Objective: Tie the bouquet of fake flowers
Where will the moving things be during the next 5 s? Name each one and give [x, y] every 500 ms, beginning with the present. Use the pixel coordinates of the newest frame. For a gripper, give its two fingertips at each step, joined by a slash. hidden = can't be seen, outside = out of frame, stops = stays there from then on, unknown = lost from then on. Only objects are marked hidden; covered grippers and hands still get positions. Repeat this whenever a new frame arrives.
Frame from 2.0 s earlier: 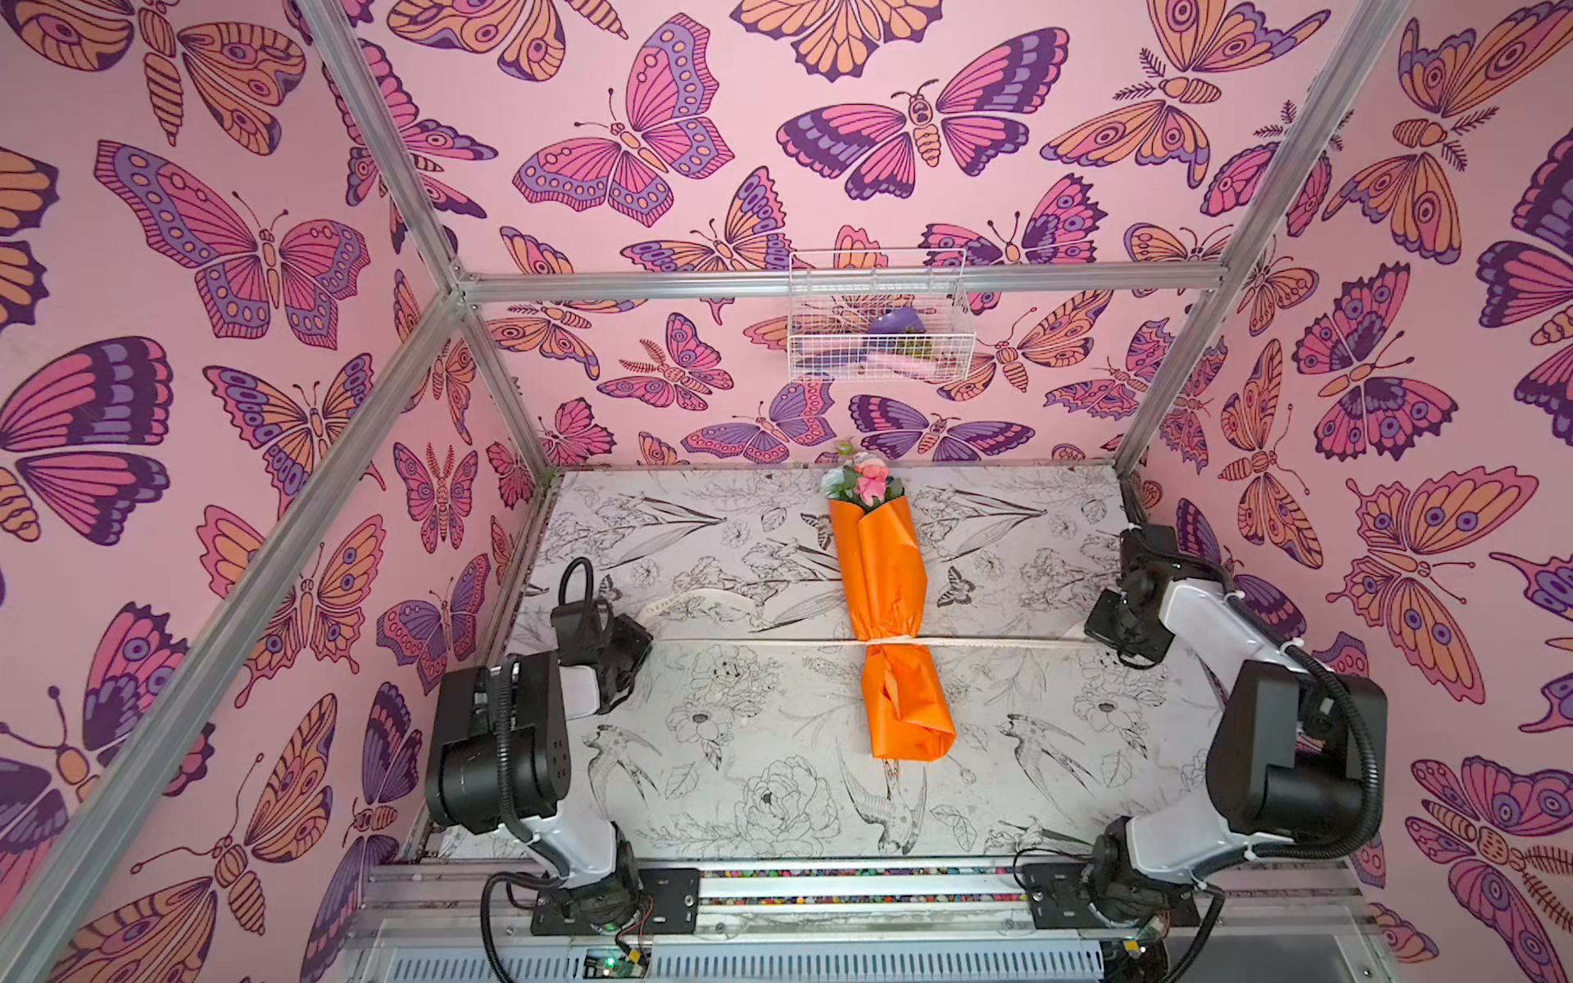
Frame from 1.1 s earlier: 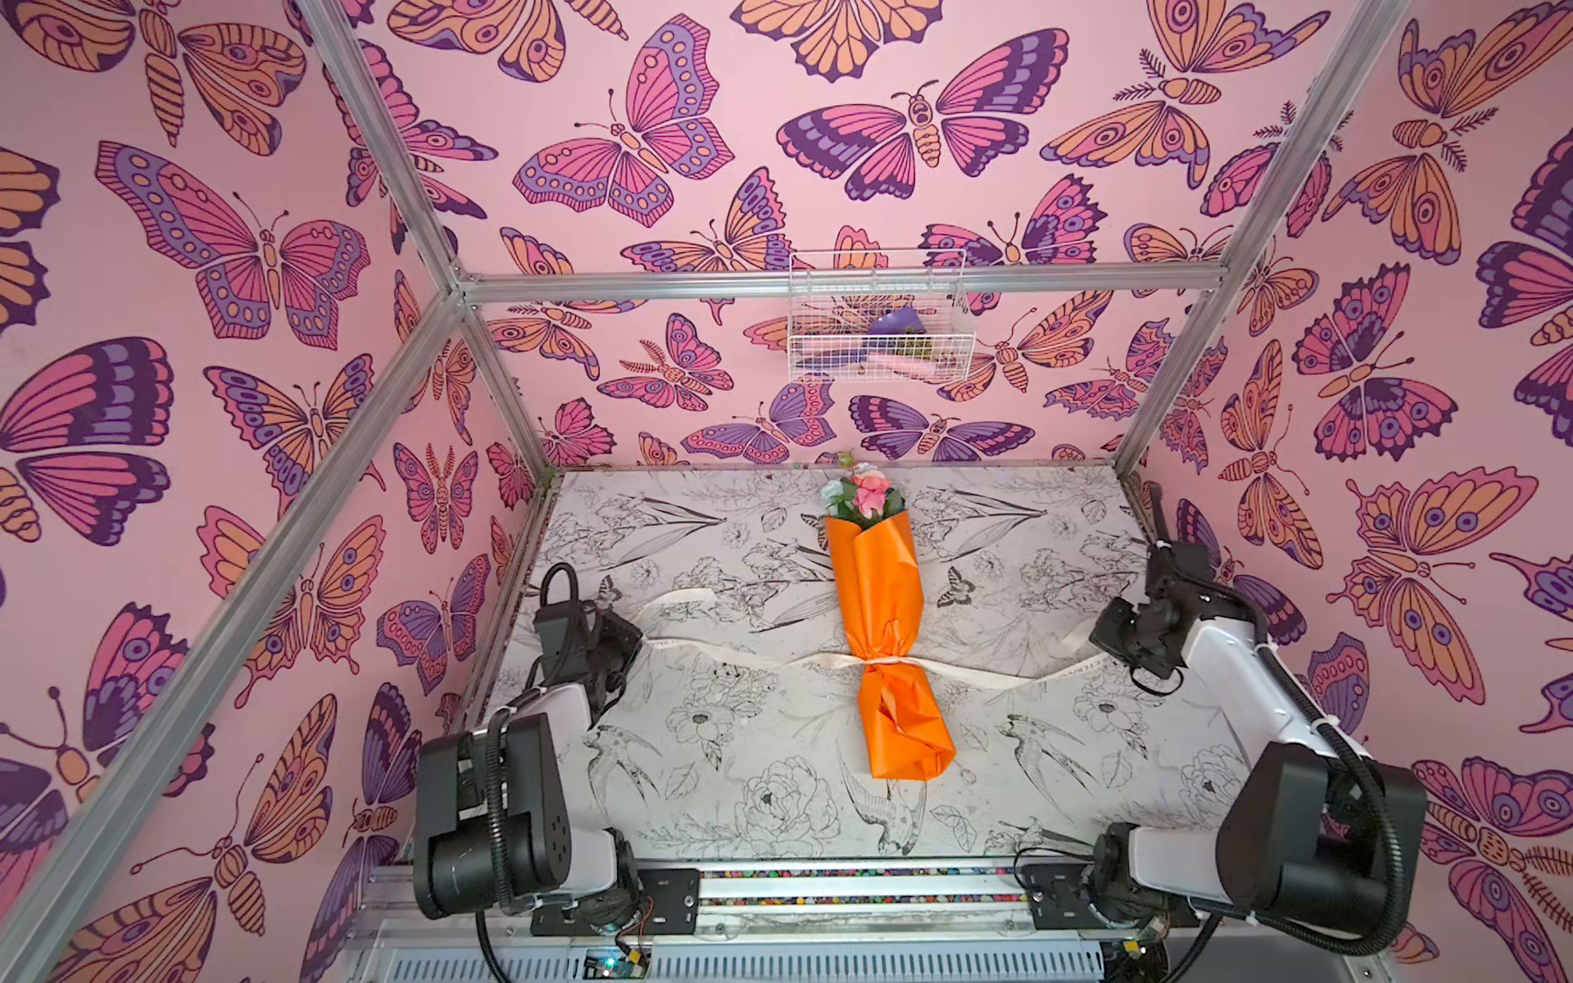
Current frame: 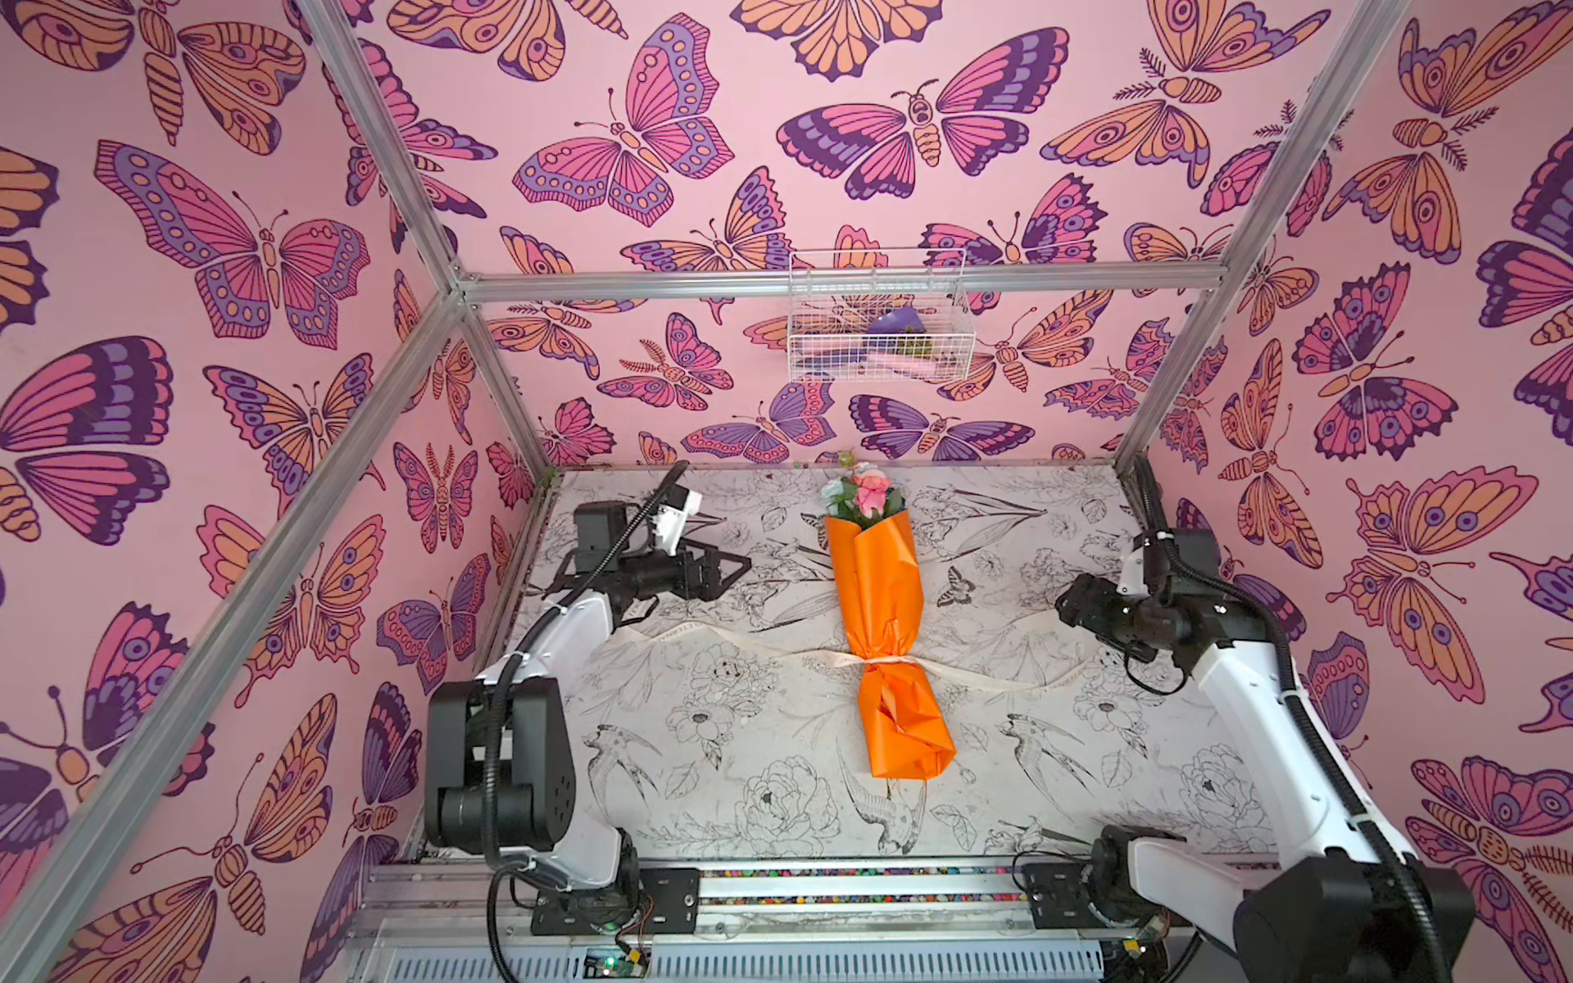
cream ribbon: [865, 659] [865, 659] [865, 659] [866, 659] [870, 658] [879, 656] [885, 656] [890, 656] [894, 656] stops
robot's left gripper: [718, 552]/[751, 563] [772, 602]/[794, 655] [777, 631]/[789, 672] [794, 652]/[795, 653] [825, 639]/[825, 640] [861, 617]/[862, 618] [868, 610]/[869, 611] [884, 615]/[884, 616] [890, 621]/[891, 622] stops
robot's right gripper: [1057, 603]/[1101, 627] [1062, 595]/[1122, 627] [1072, 593]/[1133, 626] [1071, 587]/[1130, 616] [978, 601]/[1028, 606] [898, 622]/[931, 620] [902, 620]/[933, 621] [1086, 634]/[1138, 665] [1073, 652]/[1115, 681] [1078, 654]/[1080, 655] [1040, 536]/[1040, 536]

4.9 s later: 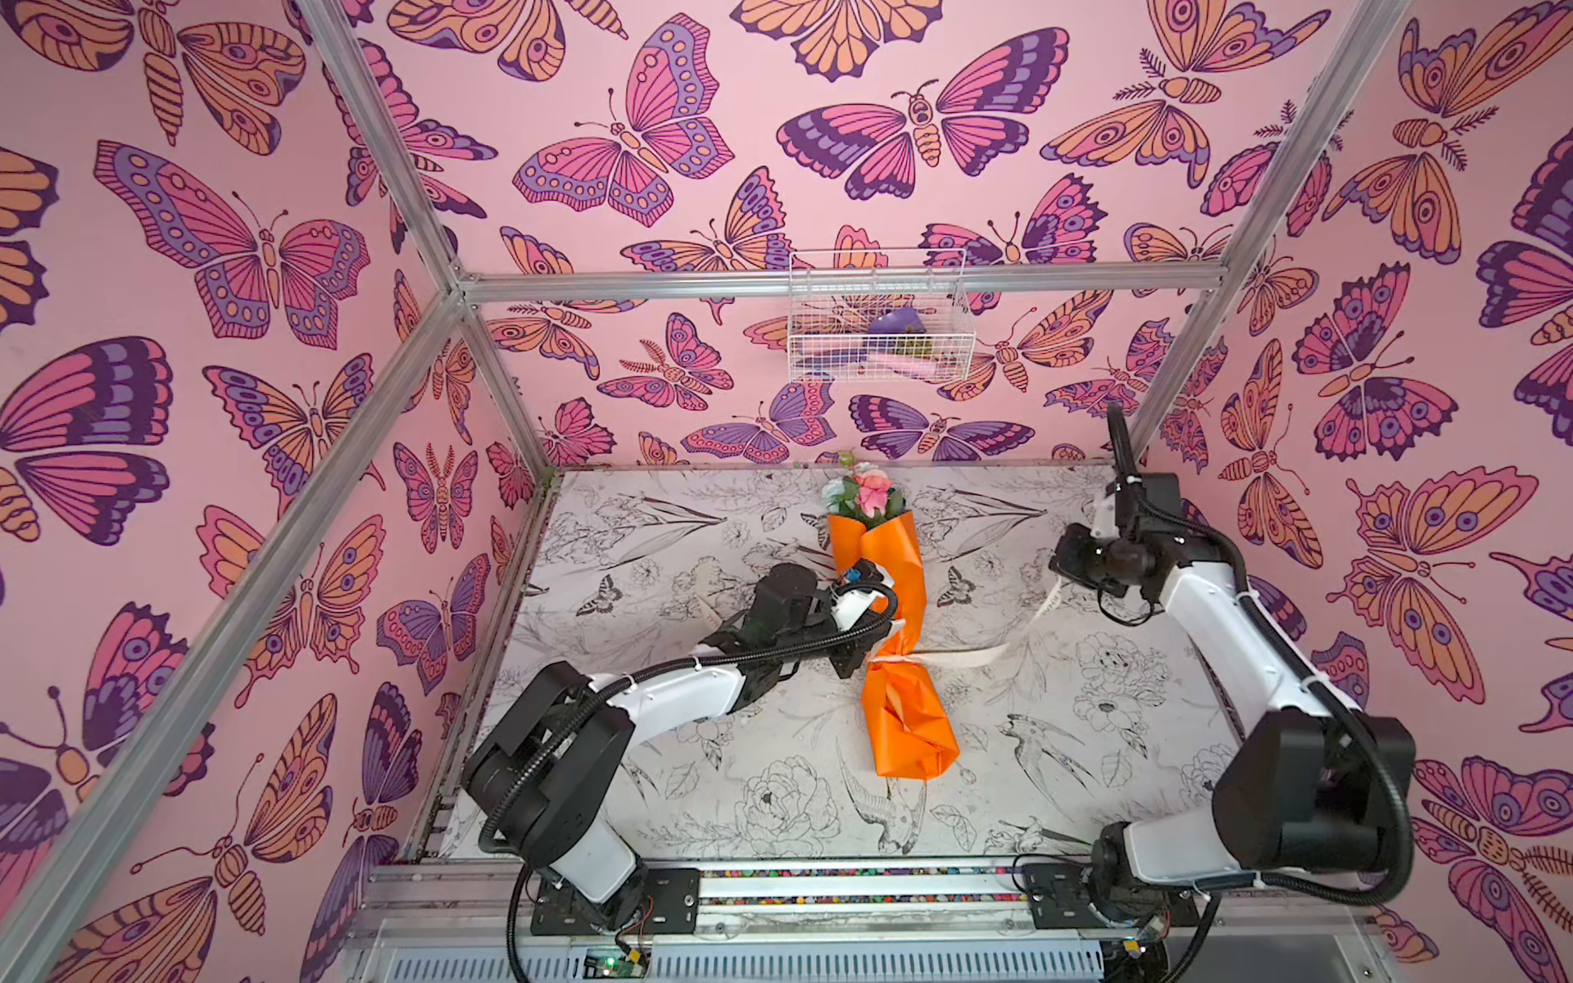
cream ribbon: [902, 656] [914, 644] [873, 619] [826, 639] [829, 640] stops
robot's left gripper: [896, 627]/[897, 628] [899, 642]/[899, 643] [906, 667]/[907, 668] [914, 674]/[914, 675] [914, 684]/[914, 685] [906, 679]/[906, 680] [892, 647]/[893, 648] [867, 610]/[869, 611] [850, 593]/[851, 593] stops
robot's right gripper: [1056, 561]/[1056, 561] [939, 508]/[940, 508] [808, 534]/[808, 534] [719, 615]/[723, 613] [721, 644]/[752, 624] [845, 562]/[910, 536] [965, 562]/[1043, 551] [929, 618]/[995, 601] [815, 741]/[846, 699] [760, 748]/[783, 706] [731, 735]/[750, 691]

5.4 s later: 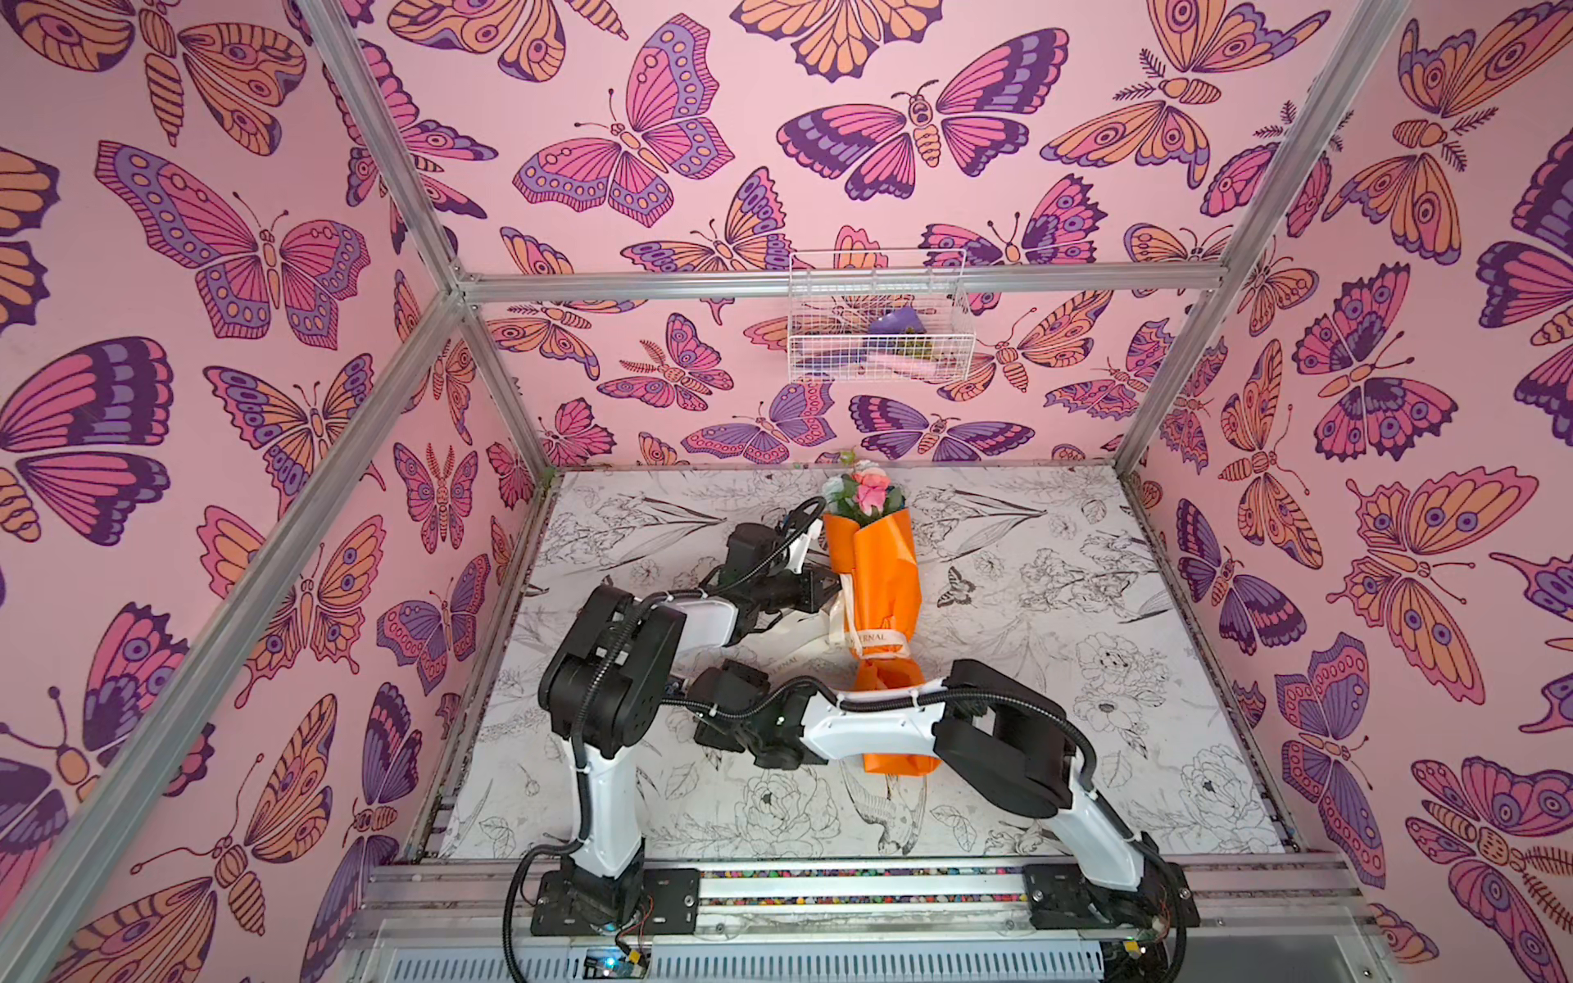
cream ribbon: [838, 636] [840, 636] [843, 636] [861, 638] [887, 641] [889, 656] stops
robot's left gripper: [846, 582]/[847, 582] [846, 584]/[847, 585] [842, 591]/[843, 591] [845, 610]/[846, 610] [863, 615]/[864, 615] [883, 634]/[883, 635] [858, 658]/[859, 658] [829, 668]/[834, 671] [814, 602]/[859, 641] [871, 607]/[887, 653] [864, 629]/[871, 657]
robot's right gripper: [704, 717]/[722, 671] [718, 697]/[718, 697] [772, 670]/[772, 670] [878, 627]/[879, 627] [1000, 612]/[1000, 612] [1044, 642]/[1044, 642] [1051, 660]/[1052, 660] [1022, 644]/[1023, 644] [1012, 644]/[1012, 644] stops

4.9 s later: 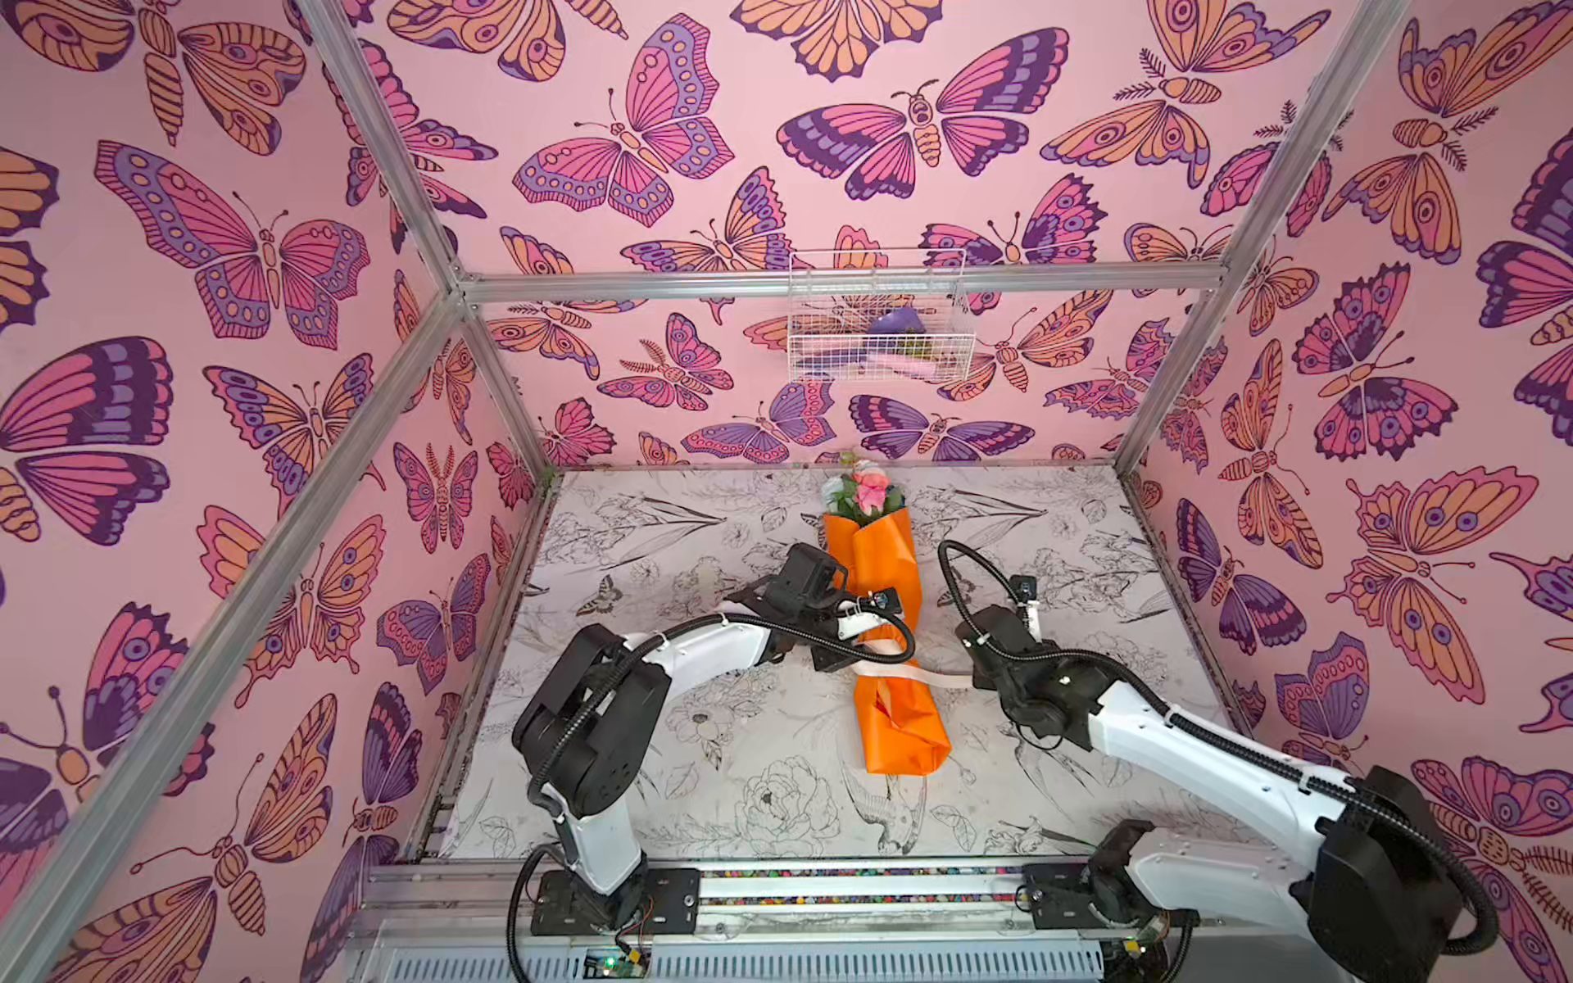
robot's right gripper: [1006, 646]/[1007, 646] [1004, 645]/[1004, 645] [1004, 644]/[1005, 644] [991, 642]/[1006, 644] [949, 647]/[972, 644] [922, 665]/[940, 662] [908, 661]/[923, 658] [906, 659]/[921, 656] [903, 651]/[918, 648] stops

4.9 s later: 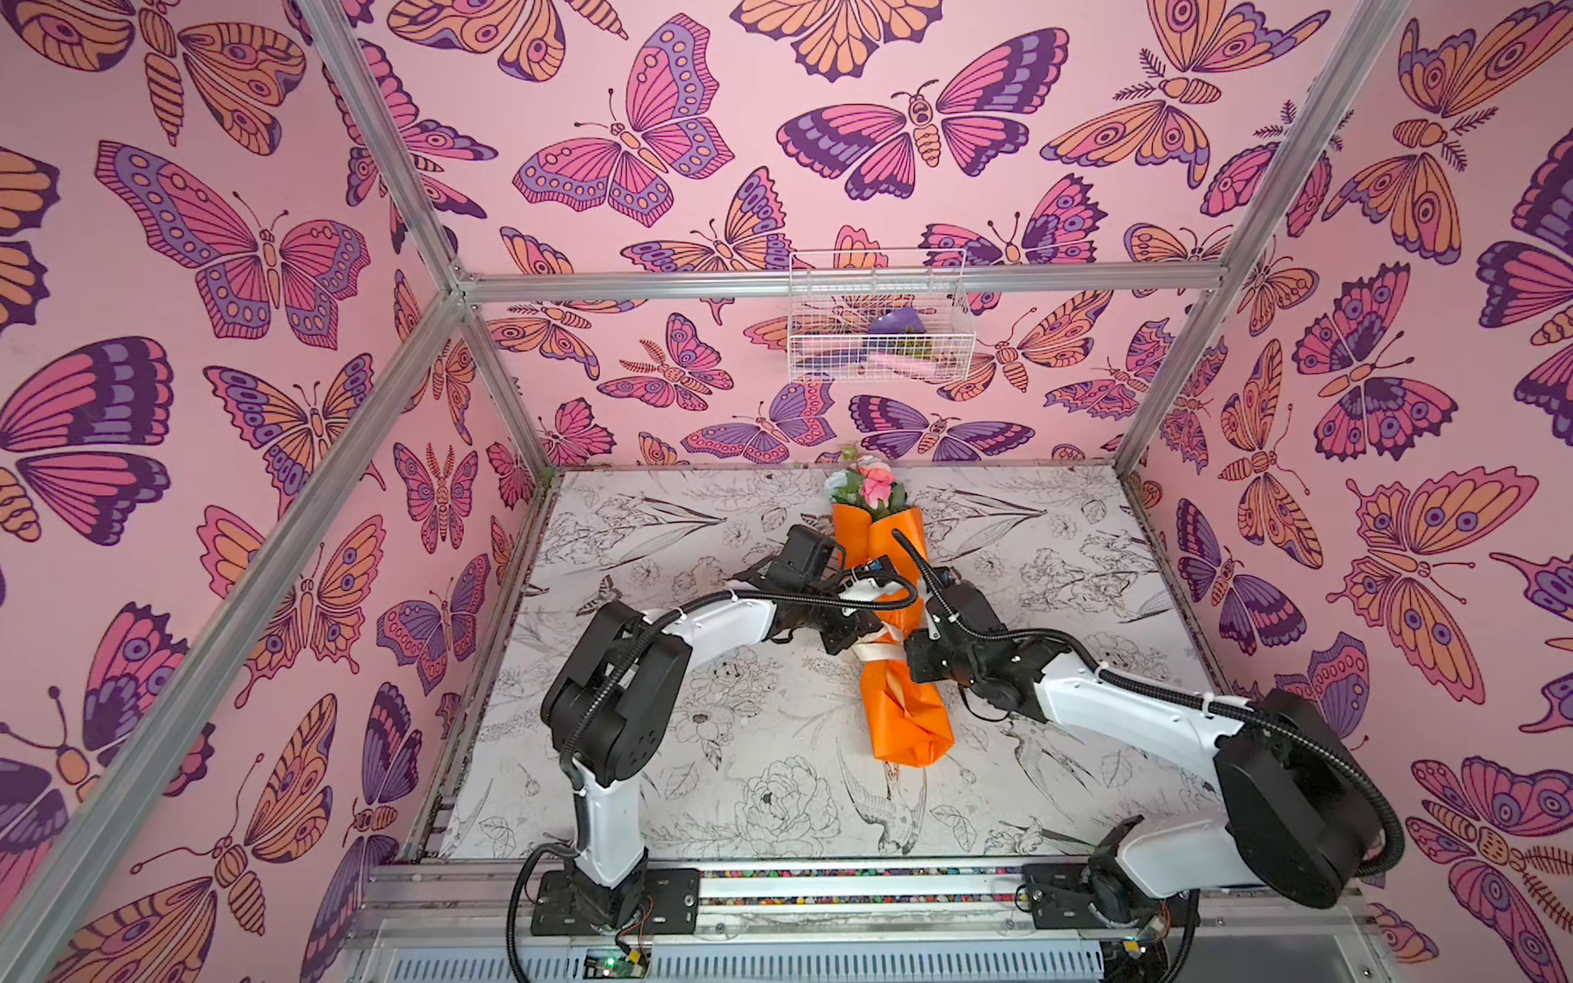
robot's left gripper: [882, 627]/[882, 628] [884, 626]/[884, 627] [882, 627]/[882, 628] [865, 635]/[871, 647] [838, 643]/[850, 657] [853, 587]/[873, 610] [866, 598]/[880, 618] [866, 614]/[877, 630] stops
robot's right gripper: [904, 645]/[919, 643] [891, 642]/[910, 638] [888, 636]/[909, 631] [894, 624]/[900, 623] [898, 621]/[901, 620] [894, 620]/[898, 620] [891, 619]/[895, 619] [890, 619]/[894, 619] [891, 618]/[904, 616] [950, 660]/[971, 659] [931, 684]/[955, 678]

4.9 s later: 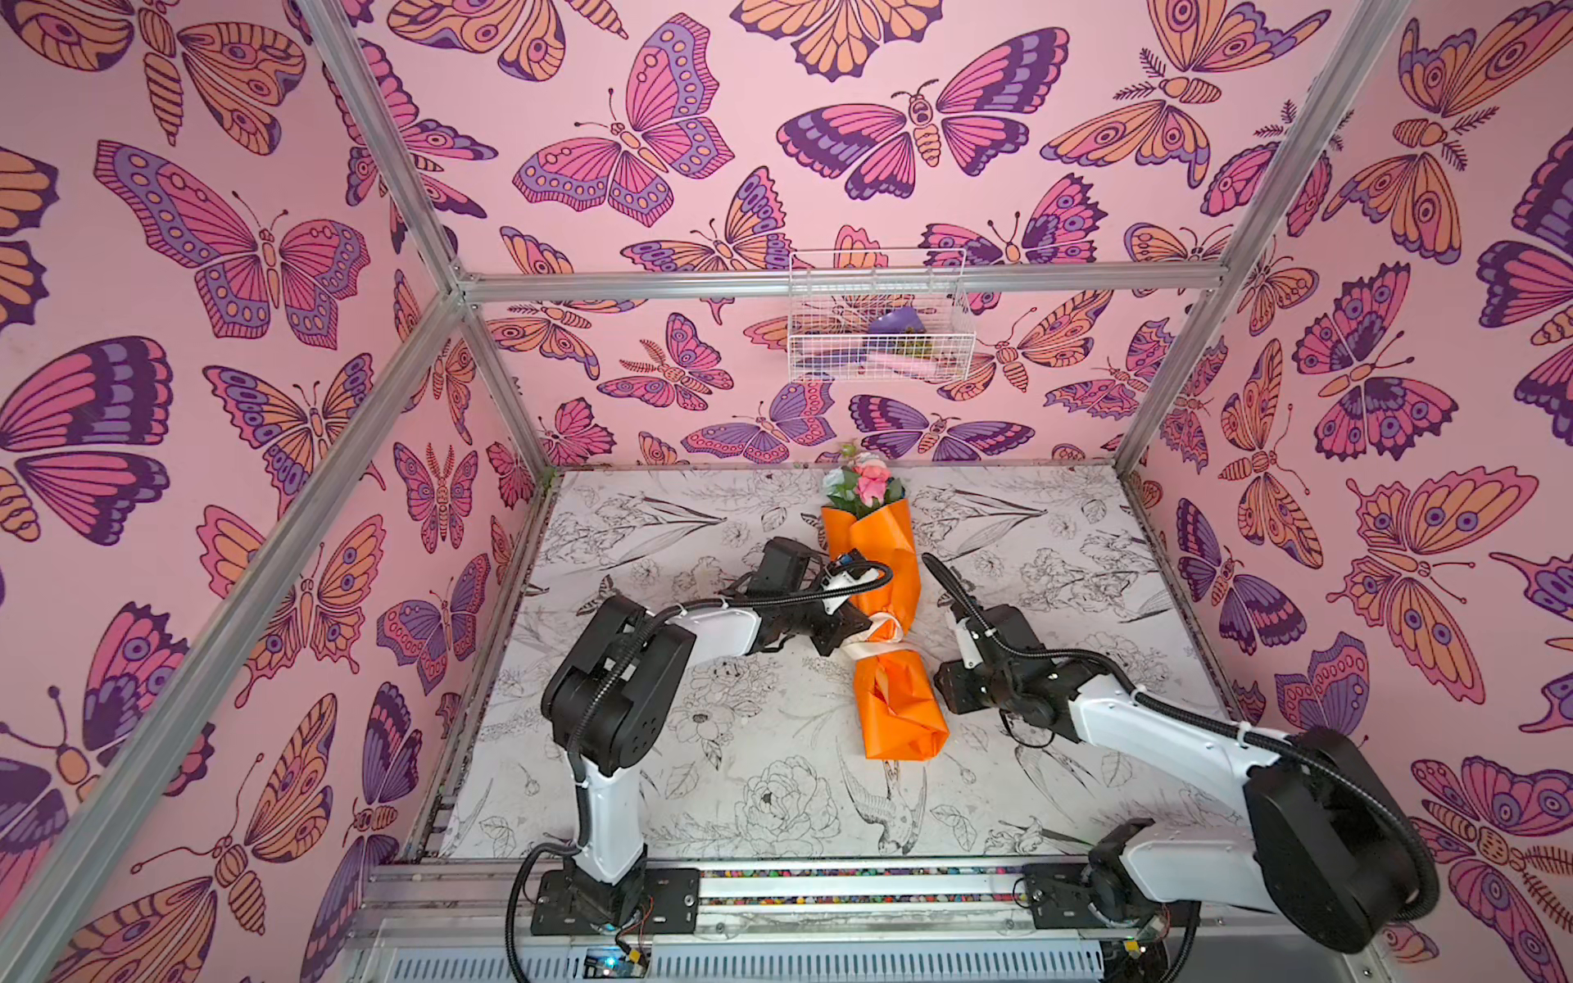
robot's right gripper: [935, 682]/[958, 677] [918, 672]/[938, 666] [907, 651]/[927, 644] [913, 641]/[913, 641] [906, 649]/[915, 646] [880, 680]/[889, 677] [891, 665]/[909, 659] [892, 670]/[913, 662] [874, 675]/[899, 664] [884, 663]/[890, 660] [886, 656]/[886, 656]

